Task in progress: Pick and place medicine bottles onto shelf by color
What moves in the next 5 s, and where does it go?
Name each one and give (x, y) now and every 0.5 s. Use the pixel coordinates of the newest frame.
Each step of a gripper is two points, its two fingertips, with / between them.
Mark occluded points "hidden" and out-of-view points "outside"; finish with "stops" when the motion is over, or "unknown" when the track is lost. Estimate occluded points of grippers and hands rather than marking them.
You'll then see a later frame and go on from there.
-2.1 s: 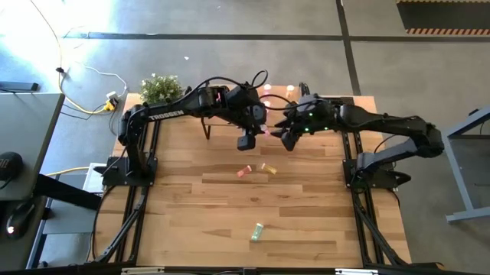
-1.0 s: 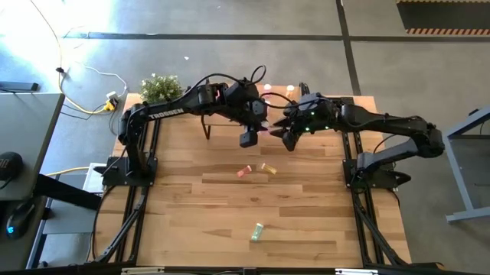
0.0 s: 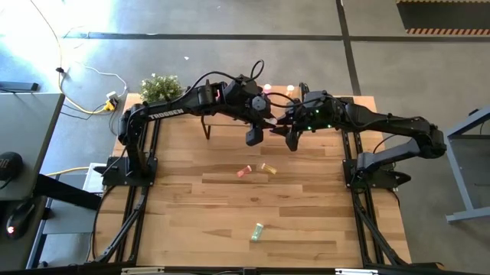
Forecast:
pink medicine bottle: (273, 127) (273, 127) (273, 127) (274, 127) (295, 104) (298, 105) (283, 118) (272, 119) (268, 118) stops
robot's left gripper: (275, 120)/(275, 125) (275, 121)/(275, 126) (274, 121)/(275, 126) (273, 116)/(274, 128) (260, 101)/(262, 114) (242, 90)/(244, 104) (236, 102)/(237, 115) (234, 111)/(235, 123) stops
robot's right gripper: (270, 130)/(271, 124) (270, 129)/(271, 126) (271, 129)/(272, 126) (273, 130)/(274, 127) (291, 108)/(293, 105) (295, 110)/(298, 108) (279, 122)/(282, 119) (268, 119)/(271, 116) (263, 120)/(266, 118) stops

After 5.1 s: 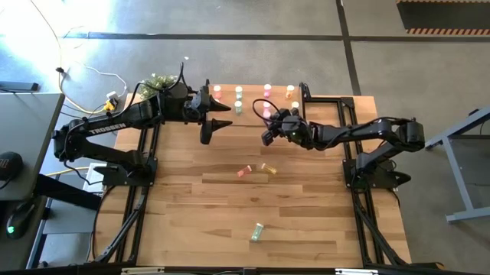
robot's left gripper: (231, 110)/(233, 122) (231, 110)/(233, 122) (231, 110)/(233, 121) (231, 110)/(233, 121) (231, 110)/(233, 121) (231, 110)/(232, 122) (228, 116)/(230, 127) (229, 137)/(230, 147) (234, 155)/(235, 166) (244, 166)/(247, 177) (243, 168)/(246, 178)
robot's right gripper: (263, 119)/(266, 117) (264, 119)/(266, 117) (263, 120)/(267, 116) (263, 121)/(269, 117) (264, 122)/(270, 117) (265, 130)/(271, 125) (264, 149)/(269, 144) (275, 164)/(280, 158) (282, 161)/(287, 155) (289, 151)/(293, 145) (290, 151)/(294, 145)

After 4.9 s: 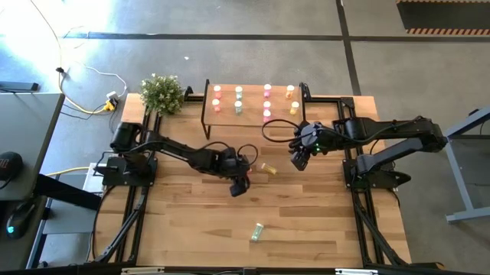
red medicine bottle: (244, 171) (244, 171) (244, 171) (246, 170) (244, 160) (232, 143) (224, 139) stops
robot's left gripper: (243, 169)/(246, 179) (240, 166)/(244, 174) (241, 170)/(243, 176) (243, 173)/(244, 177) (246, 164)/(246, 168) (233, 143)/(234, 146) (227, 143)/(227, 147) stops
robot's right gripper: (290, 151)/(294, 145) (290, 151)/(294, 145) (290, 151)/(294, 145) (285, 150)/(290, 144) (272, 145)/(276, 138) (259, 131)/(261, 119) (237, 129)/(241, 116) (229, 137)/(230, 125) (223, 141)/(224, 129) stops

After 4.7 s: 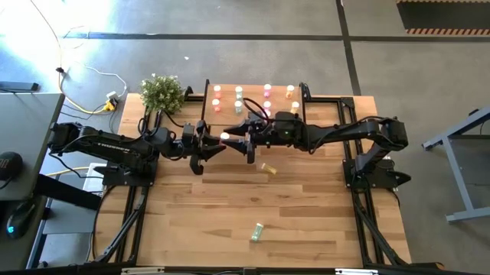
red medicine bottle: (224, 140) (224, 138) (224, 138) (224, 138) (224, 138) (225, 138) (224, 131) (220, 113) (215, 116) stops
robot's left gripper: (227, 142)/(227, 146) (227, 141)/(227, 145) (227, 141)/(227, 145) (227, 141)/(227, 145) (228, 142)/(228, 146) (228, 141)/(228, 147) (221, 133)/(222, 144) (204, 115)/(207, 125) (194, 100)/(199, 109) stops
robot's right gripper: (223, 141)/(224, 132) (224, 139)/(224, 134) (224, 139)/(224, 135) (221, 139)/(222, 131) (221, 138)/(222, 135) (221, 138)/(222, 134) (222, 132)/(224, 128) (218, 113)/(220, 109) (210, 115)/(213, 111) stops

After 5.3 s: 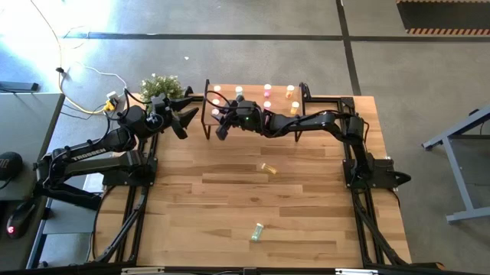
robot's right gripper: (212, 115)/(214, 111) (213, 116)/(215, 112) (213, 116)/(217, 111) (213, 115)/(218, 109) (212, 112)/(217, 106) (217, 111)/(223, 105) (223, 121)/(226, 117) (224, 119)/(224, 118) (223, 117)/(223, 117) stops

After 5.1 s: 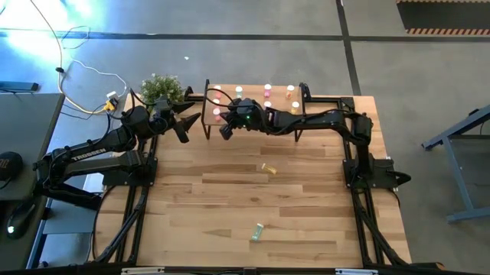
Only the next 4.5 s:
robot's left gripper: (196, 103)/(201, 113) (196, 104)/(201, 113) (199, 110)/(204, 120) (214, 128)/(219, 137) (228, 156)/(234, 168) (240, 186)/(247, 196) (243, 207)/(250, 217) (247, 224)/(254, 234) (251, 227)/(258, 237) (252, 223)/(259, 233)
robot's right gripper: (221, 115)/(221, 115) (222, 115)/(222, 115) (234, 104)/(234, 104) (259, 92)/(259, 92) (277, 94)/(277, 94) (281, 99)/(281, 99) (283, 102)/(283, 102) (286, 104)/(286, 104) stops

